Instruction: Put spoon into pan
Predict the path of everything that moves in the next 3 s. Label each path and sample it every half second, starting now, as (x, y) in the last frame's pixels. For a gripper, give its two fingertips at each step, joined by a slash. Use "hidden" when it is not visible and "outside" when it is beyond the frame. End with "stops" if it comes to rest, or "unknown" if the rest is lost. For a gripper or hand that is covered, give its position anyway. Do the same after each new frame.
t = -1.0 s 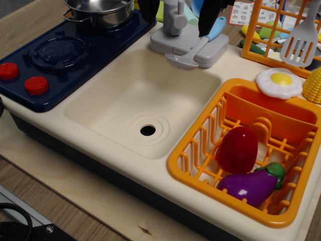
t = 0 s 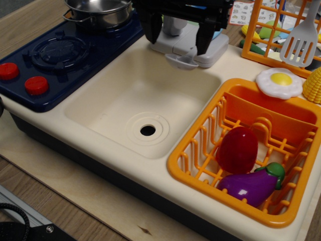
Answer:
gray spoon with blue handle: (196, 46) (195, 40) (194, 43) (197, 44) (183, 54) (123, 41) (81, 9)
black robot gripper: (152, 43)/(201, 55) (156, 58)/(201, 66) (157, 71)/(193, 75) (160, 74)/(199, 76) (149, 97)/(195, 92) (88, 76)/(137, 74) (57, 28)/(103, 32)

